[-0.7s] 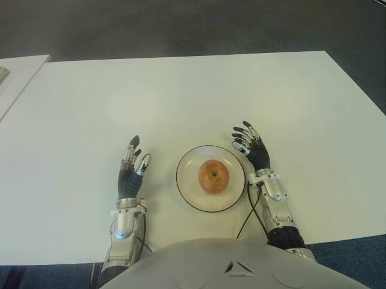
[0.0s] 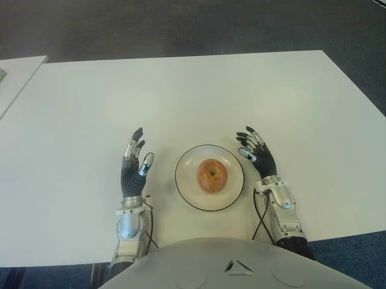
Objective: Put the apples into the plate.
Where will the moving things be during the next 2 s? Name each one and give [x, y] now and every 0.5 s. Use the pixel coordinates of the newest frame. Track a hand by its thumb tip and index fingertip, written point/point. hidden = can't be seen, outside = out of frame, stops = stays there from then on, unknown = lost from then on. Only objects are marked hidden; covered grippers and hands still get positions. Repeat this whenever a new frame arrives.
left robot hand: [151, 154]/[141, 128] [166, 168]/[157, 150] stops
right robot hand: [239, 150]/[247, 127] [243, 153]/[252, 129] [244, 163]/[255, 137] stops

